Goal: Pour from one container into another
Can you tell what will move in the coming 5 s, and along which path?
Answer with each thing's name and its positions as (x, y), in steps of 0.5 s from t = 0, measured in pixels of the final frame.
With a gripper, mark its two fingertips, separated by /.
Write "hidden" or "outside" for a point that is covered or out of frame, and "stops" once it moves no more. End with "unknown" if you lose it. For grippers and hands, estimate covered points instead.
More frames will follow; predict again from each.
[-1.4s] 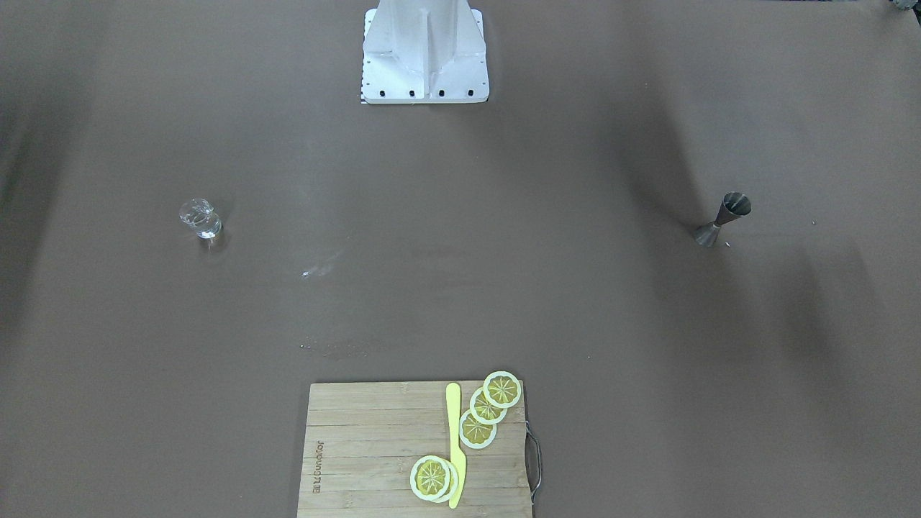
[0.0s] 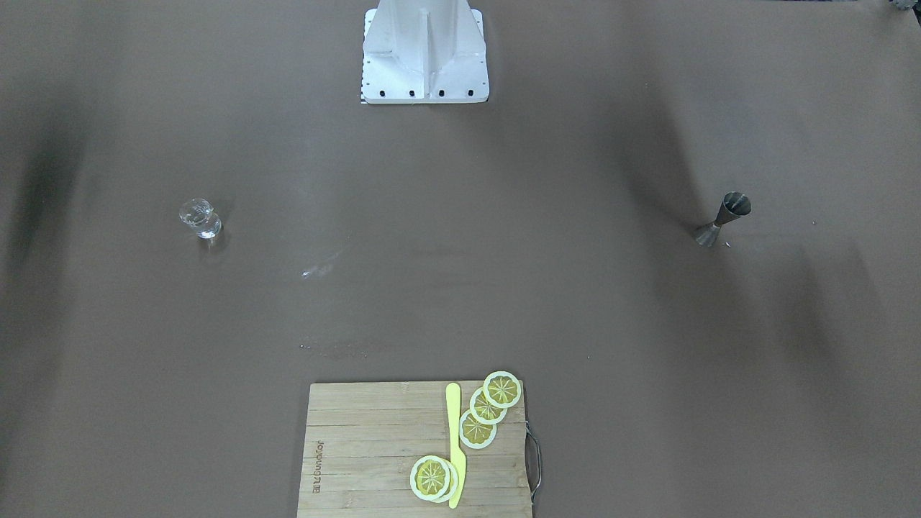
robot's left gripper: outside outside outside outside outside outside outside outside/(920, 155) (902, 158)/(861, 154) (869, 146)/(827, 137) (870, 131)/(829, 122)
robot's right gripper: outside outside (7, 202)/outside (7, 200)/outside (14, 199)/outside (15, 198)/outside (20, 193)/outside (45, 188)/(21, 236) (89, 197)/(74, 246) (149, 200)/(140, 247) (169, 192)/(166, 238)

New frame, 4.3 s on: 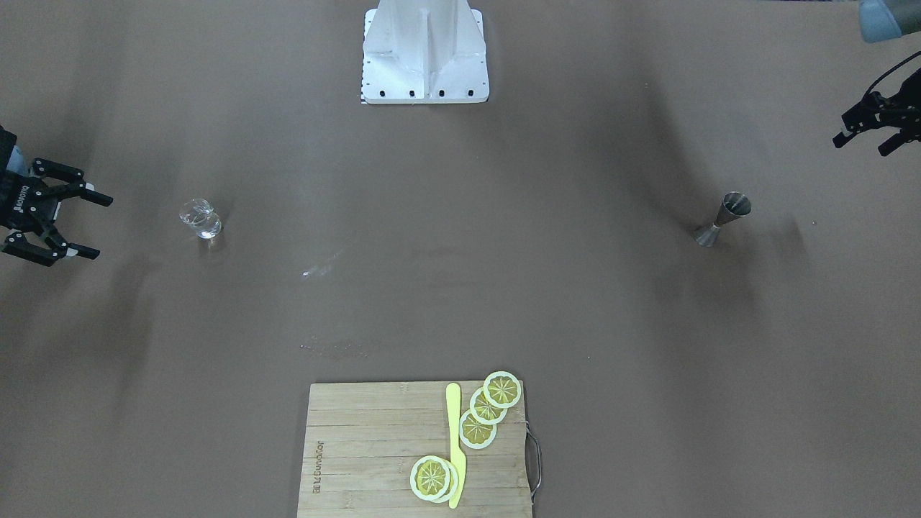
robot's left gripper: (878, 152)/(835, 144) (868, 138)/(827, 129) (873, 121)/(831, 108) (884, 113)/(839, 97) (881, 134)/(828, 120) (871, 137)/(814, 122) (832, 140)/(784, 123) (824, 144)/(780, 130) (829, 148)/(779, 139) (811, 152)/(767, 142) (807, 161)/(764, 153)
robot's right gripper: (125, 203)/(113, 250) (163, 195)/(158, 241) (174, 191)/(172, 236) (180, 192)/(178, 237) (196, 200)/(194, 243) (203, 200)/(202, 243) (208, 199)/(208, 242) (210, 200)/(210, 240) (212, 202)/(212, 238) stops

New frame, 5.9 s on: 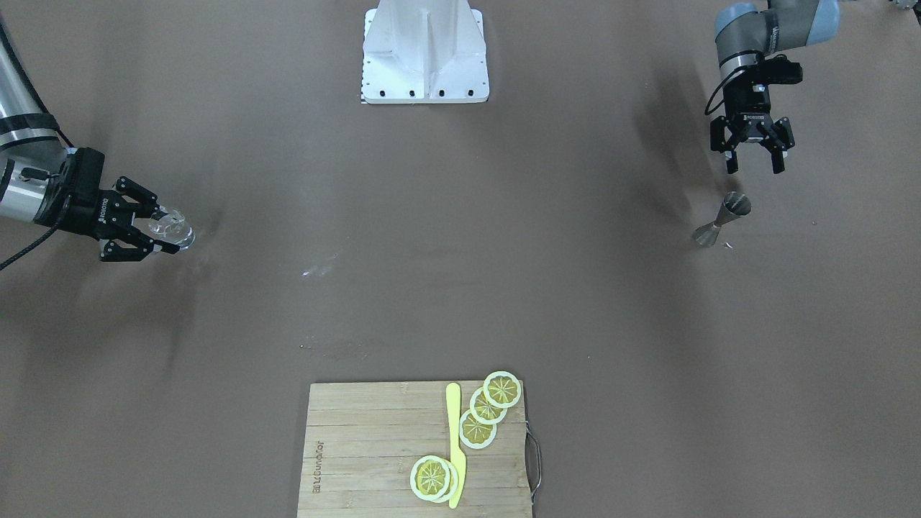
clear glass cup: (173, 229) (156, 238) (145, 239) (137, 234) (132, 227) (143, 205) (152, 185) (155, 174) (157, 164) (161, 155) (166, 152)
steel jigger: (724, 219) (724, 219) (724, 219) (724, 219) (724, 219) (724, 219) (723, 218) (722, 218) (720, 217) (706, 215) (639, 211)
robot's left gripper: (779, 174)/(736, 173) (763, 177)/(718, 180) (763, 183)/(720, 187) (753, 193)/(710, 198) (759, 204)/(718, 212) (747, 211)/(707, 220) (756, 217)/(719, 229) (747, 224)/(714, 234) (736, 231)/(721, 236) (719, 232)/(710, 235) (654, 233)/(643, 235)
robot's right gripper: (189, 222)/(186, 246) (170, 236)/(164, 261) (154, 249)/(146, 276) (152, 242)/(146, 270) (156, 221)/(151, 251) (169, 200)/(164, 231) (179, 180)/(173, 211) (185, 158)/(180, 190) (186, 154)/(181, 186) stops

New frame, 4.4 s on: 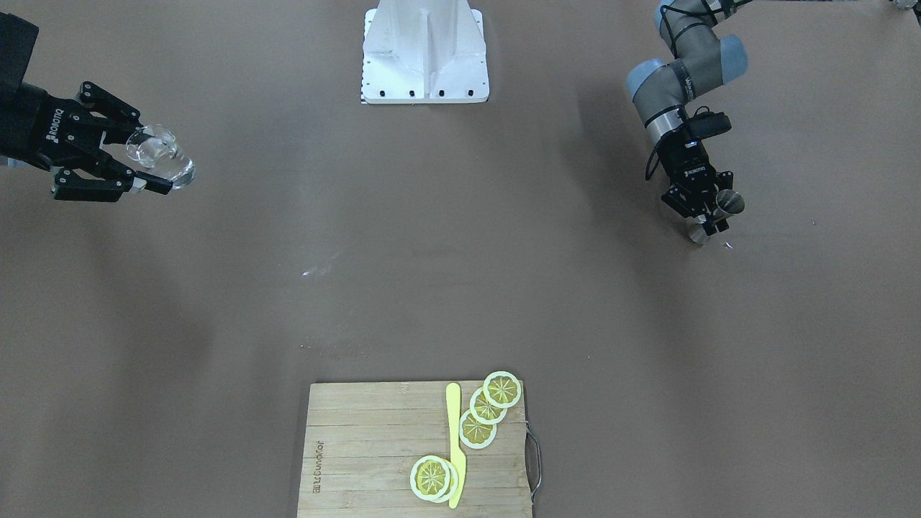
clear glass cup: (160, 155) (165, 152) (168, 154) (171, 158) (174, 161) (184, 162) (194, 165) (206, 178) (218, 190) (232, 203) (256, 220)
steel jigger: (718, 216) (651, 212) (582, 228) (512, 257) (448, 280) (419, 267) (396, 258) (399, 263) (402, 267) (399, 265) (368, 237)
robot's left gripper: (725, 232)/(715, 235) (669, 232)/(658, 235) (583, 244)/(571, 245) (519, 293)/(506, 293) (453, 304)/(441, 303) (416, 283)/(404, 280) (406, 281)/(395, 277) (415, 292)/(405, 288) (422, 296)/(412, 292) (409, 283)/(399, 279) (369, 252)/(360, 246)
robot's right gripper: (186, 154)/(182, 186) (189, 151)/(185, 183) (194, 151)/(190, 183) (196, 155)/(192, 187) (199, 160)/(194, 193) (207, 157)/(202, 190) (219, 165)/(213, 200) (221, 182)/(215, 216) (231, 183)/(226, 217) (252, 201)/(247, 234) (280, 221)/(276, 254)

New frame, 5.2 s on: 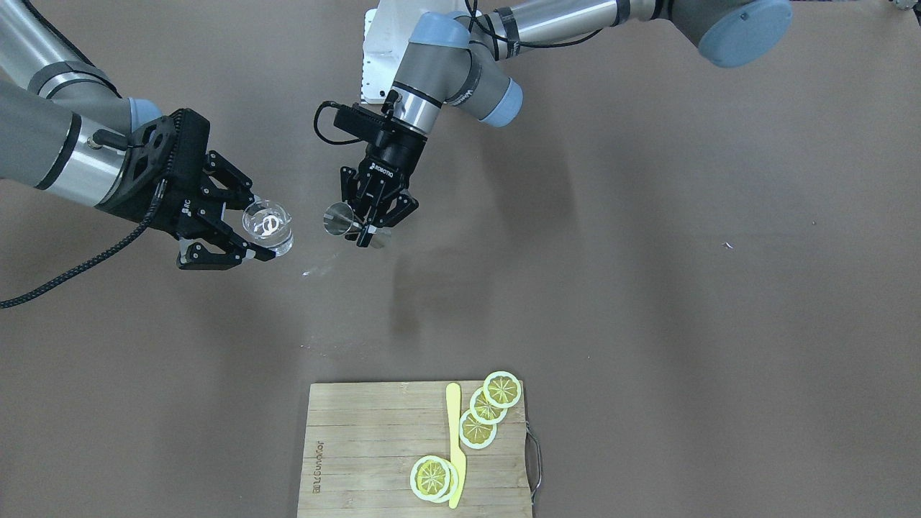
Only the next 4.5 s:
clear glass cup: (268, 227) (264, 206) (264, 188) (269, 177) (272, 170) (270, 167) (269, 164) (273, 165) (279, 168) (281, 173)
steel jigger: (354, 224) (349, 211) (345, 201) (344, 195) stops
robot's left gripper: (354, 244)/(345, 239) (347, 233)/(338, 227) (349, 221)/(340, 216) (346, 216)/(337, 209) stops
robot's right gripper: (286, 219)/(282, 252) (280, 193)/(278, 226) (282, 188)/(280, 220) (287, 179)/(287, 210) (286, 162)/(287, 192) (288, 170)/(289, 199) (280, 163)/(281, 192) (275, 161)/(276, 189) (281, 169)/(284, 197) (280, 174)/(283, 201)

